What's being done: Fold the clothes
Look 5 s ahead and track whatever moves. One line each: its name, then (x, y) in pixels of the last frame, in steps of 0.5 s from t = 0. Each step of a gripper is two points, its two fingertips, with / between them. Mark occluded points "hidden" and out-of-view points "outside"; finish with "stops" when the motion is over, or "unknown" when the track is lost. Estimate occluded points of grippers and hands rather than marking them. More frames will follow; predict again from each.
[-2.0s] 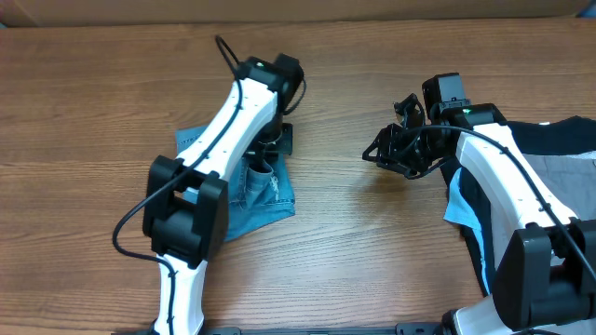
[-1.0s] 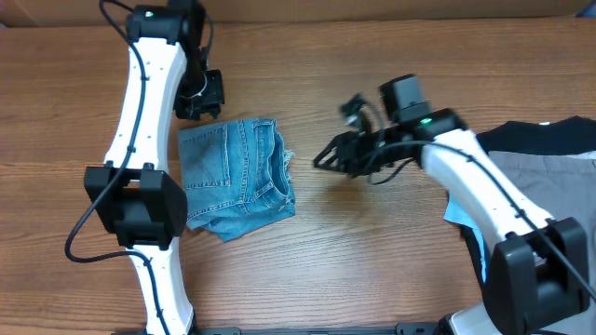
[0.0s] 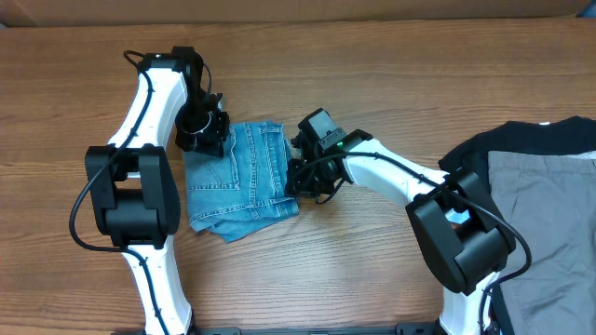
blue denim shorts: (238, 180) (238, 180) (239, 180) (241, 180) (244, 180) (251, 178) (190, 129) (129, 93) (121, 99) stops
robot's left gripper: (221, 153)/(221, 153) (222, 152)/(223, 152) (211, 163)/(215, 162) (165, 170)/(193, 158) (202, 182)/(220, 171) (221, 180)/(222, 179) (151, 111)/(153, 110) (101, 104)/(102, 102) (87, 142)/(100, 104) (72, 129)/(101, 95) (122, 112)/(182, 116)
robot's right gripper: (288, 194)/(288, 194) (276, 161)/(277, 161) (273, 203)/(273, 203) (276, 202)/(276, 202) (276, 201)/(276, 201) (288, 203)/(288, 203) (340, 158)/(340, 159) (344, 158)/(345, 158) (346, 161)/(346, 161) (347, 165)/(350, 166) (342, 111)/(383, 118)

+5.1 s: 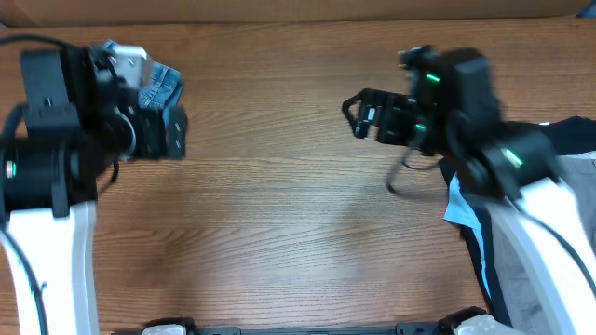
robot's left gripper: (128, 122)/(189, 129) (116, 180)/(186, 190) (116, 180)/(185, 188) (116, 180)/(185, 188) (116, 180)/(185, 188) (116, 180)/(185, 188) (116, 180)/(185, 188) (116, 180)/(185, 188) (116, 183)/(185, 191) (132, 174)/(195, 180) (138, 194)/(197, 197)
robot's right gripper: (348, 108)/(392, 113) (406, 151)/(451, 142) (401, 184)/(448, 182) (420, 141)/(476, 133) (420, 178)/(472, 172) (414, 192)/(462, 183) (405, 196)/(450, 187) stops

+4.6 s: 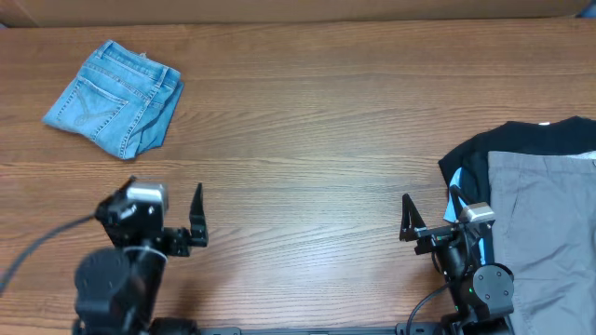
robot's left gripper: (137, 180)/(198, 186) (141, 192)/(199, 196) (161, 195)/(210, 196) stops

